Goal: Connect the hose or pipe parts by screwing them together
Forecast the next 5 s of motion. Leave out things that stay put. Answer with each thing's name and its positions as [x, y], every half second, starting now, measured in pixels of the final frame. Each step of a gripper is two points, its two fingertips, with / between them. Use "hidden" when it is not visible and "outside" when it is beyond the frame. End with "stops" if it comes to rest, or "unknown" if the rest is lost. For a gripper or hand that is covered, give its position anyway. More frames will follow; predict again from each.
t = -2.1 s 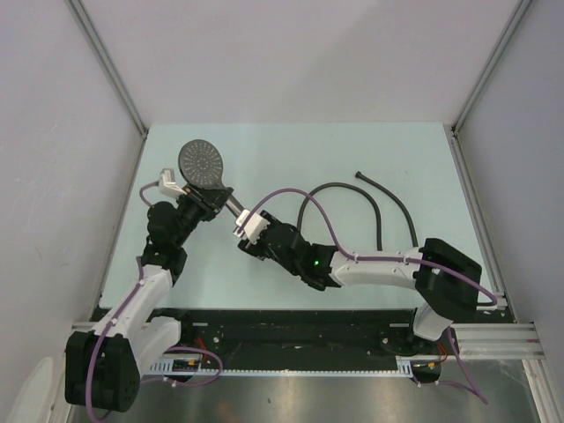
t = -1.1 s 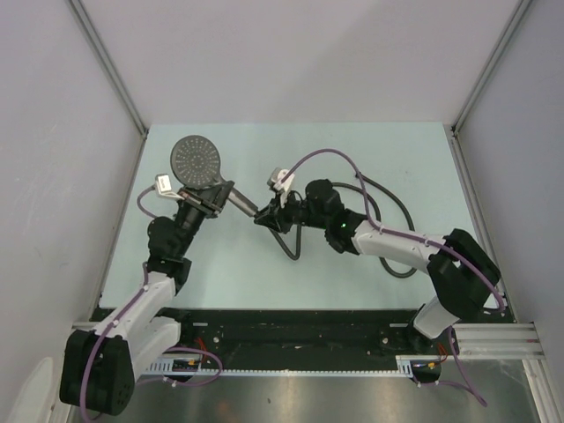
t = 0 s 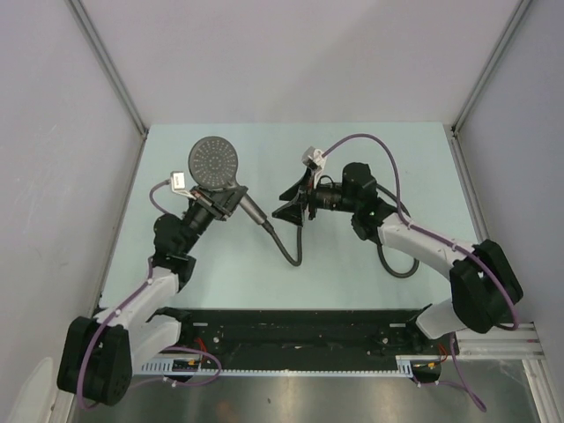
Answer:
grey shower head: [226, 178] [213, 173] [210, 181] [208, 183] [207, 189] [215, 184] [221, 182] [207, 176] [207, 182] [205, 183] [215, 183]
robot's left gripper: [243, 186]/[245, 186] [225, 187]/[229, 185] [222, 194]/[226, 191] [223, 195]/[226, 192] [225, 198]/[227, 196] [237, 188]/[239, 189] [239, 190]/[241, 190] [220, 189]/[223, 187] [220, 197]/[223, 194] [219, 196]/[223, 193] [235, 188]/[237, 189]
robot's right gripper: [272, 214]/[278, 198] [250, 240]/[262, 219] [250, 233]/[261, 217] [251, 229]/[254, 225] [254, 231]/[256, 227] [267, 226]/[266, 224] [276, 208]/[278, 197] [245, 237]/[258, 215] [243, 239]/[256, 221] [246, 226]/[247, 223] [258, 223]/[259, 220]

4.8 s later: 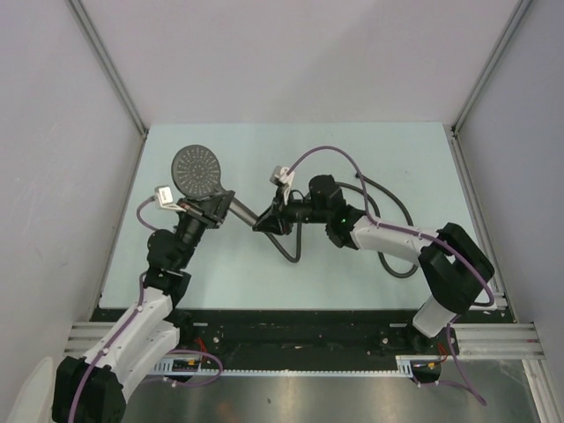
grey shower head: [211, 183] [224, 183] [220, 178] [211, 178] [208, 182] [214, 182] [213, 179] [211, 177] [210, 181] [208, 184] [213, 184]
robot's left gripper: [229, 192]/[232, 191] [241, 190]/[243, 190] [235, 189]/[239, 188] [225, 193]/[229, 190] [224, 195]/[227, 192] [236, 188]/[238, 188] [238, 190]/[241, 189] [225, 190]/[228, 188] [225, 195]/[228, 191] [225, 194]/[228, 191] [237, 189]/[239, 191]
robot's right gripper: [254, 225]/[255, 222] [263, 226]/[265, 218] [253, 235]/[264, 216] [252, 232]/[261, 220] [253, 230]/[256, 226] [262, 229]/[263, 225] [260, 227]/[269, 211] [251, 237]/[265, 216] [249, 233]/[263, 216] [250, 226]/[253, 222] [261, 228]/[262, 225]

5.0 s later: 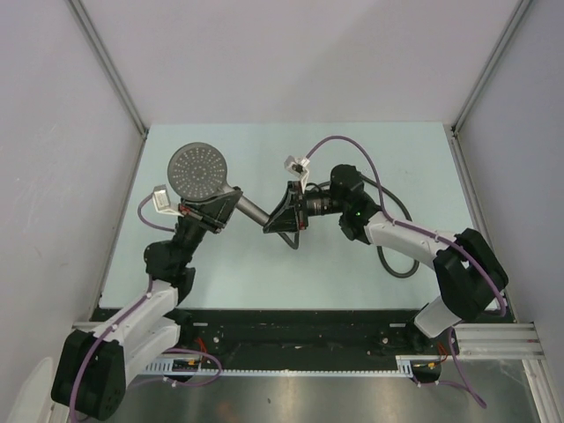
grey shower head: [213, 184] [220, 184] [209, 180] [205, 184] [202, 186] [200, 188] [216, 185] [231, 184] [214, 172] [208, 171] [218, 179]
robot's left gripper: [238, 188]/[240, 190] [240, 189]/[242, 190] [224, 189]/[227, 187] [220, 197]/[223, 194] [218, 198]/[221, 195] [219, 196]/[222, 194] [239, 190]/[241, 192] [249, 192]/[251, 194] [229, 183]/[233, 182] [225, 184]/[229, 181] [232, 189]/[235, 189]
robot's right gripper: [263, 228]/[263, 225] [268, 231]/[270, 221] [251, 242]/[265, 221] [247, 235]/[259, 220] [244, 231]/[252, 220] [246, 228]/[249, 224] [260, 230]/[259, 227] [264, 234]/[266, 217] [248, 236]/[265, 214] [252, 221]/[257, 216] [258, 227]/[260, 222]

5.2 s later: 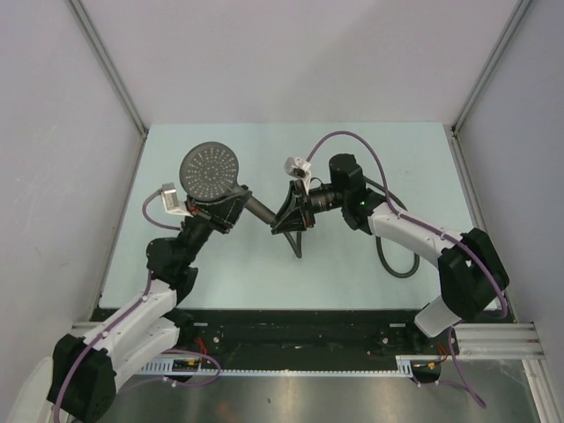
grey shower head: [224, 183] [232, 184] [228, 181] [208, 167] [206, 167] [213, 171] [220, 176] [221, 182] [216, 171] [201, 170] [200, 176]
robot's left gripper: [247, 187]/[249, 190] [257, 184]/[258, 189] [243, 187]/[246, 188] [220, 177]/[225, 175] [221, 180]/[225, 177] [226, 185]/[230, 183] [243, 183]/[246, 185] [248, 184]/[249, 188] [230, 176]/[234, 175] [215, 185]/[219, 182] [215, 189]/[218, 185]
robot's right gripper: [271, 229]/[270, 225] [280, 227]/[278, 223] [281, 211]/[288, 197] [248, 232]/[262, 211] [247, 224]/[258, 211] [255, 220]/[259, 216] [266, 228]/[267, 223] [272, 231]/[270, 227] [262, 224]/[274, 203] [240, 229]/[259, 206] [243, 218]/[247, 214]

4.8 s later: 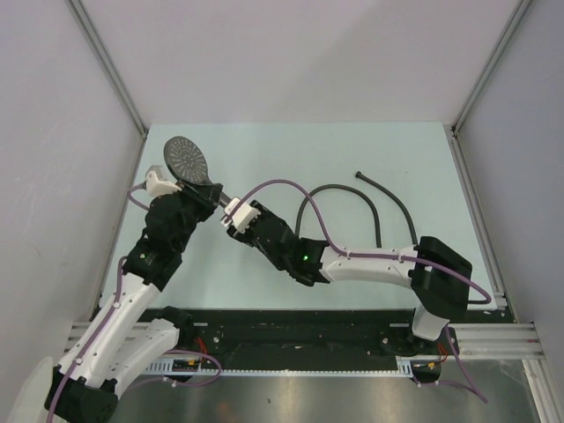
grey shower head: [199, 174] [202, 179] [214, 188] [224, 191] [218, 186] [206, 177] [205, 180] [213, 187] [221, 188] [214, 181] [207, 181]
robot's left gripper: [215, 188]/[219, 185] [218, 188]/[221, 185] [236, 195]/[238, 196] [246, 195]/[248, 198] [233, 191]/[236, 189] [222, 188]/[225, 185] [222, 189]/[225, 186] [237, 191]/[238, 193] [241, 192]/[243, 194] [231, 188]/[234, 186] [225, 193]/[228, 190]
robot's right gripper: [241, 221]/[252, 208] [243, 219]/[247, 214] [260, 233]/[260, 229] [268, 238]/[266, 233] [261, 230]/[274, 206] [243, 237]/[260, 214] [248, 222]/[252, 217] [262, 232]/[262, 228] [269, 222]/[272, 207] [253, 233]/[269, 209] [248, 233]/[260, 218]

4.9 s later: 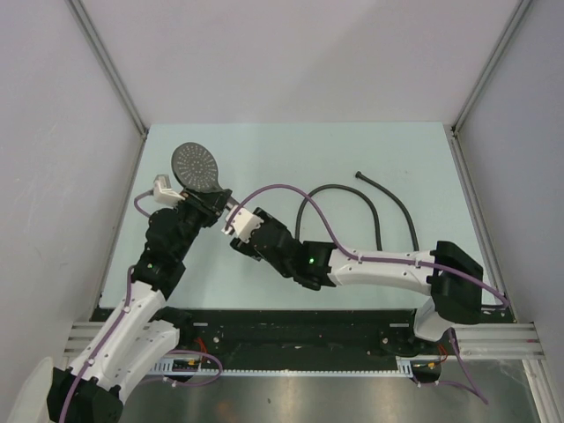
grey shower head: [207, 181] [203, 185] [214, 183] [215, 179] [221, 178] [235, 172] [247, 173] [253, 182] stops
robot's left gripper: [225, 192]/[228, 189] [221, 195]/[224, 193] [237, 189]/[239, 190] [238, 184]/[240, 187] [239, 184]/[241, 186] [248, 182]/[251, 180] [254, 191]/[258, 188] [255, 195]/[260, 190] [247, 199]/[258, 191] [231, 181]/[252, 172] [213, 183]/[237, 186]
robot's right gripper: [248, 236]/[260, 219] [251, 225]/[253, 222] [265, 225]/[265, 222] [266, 221]/[265, 219] [278, 207]/[276, 203] [291, 193]/[311, 185] [302, 196]/[326, 188] [305, 196]/[330, 187] [306, 196]/[332, 187] [310, 194]/[338, 189] [310, 195]/[339, 190]

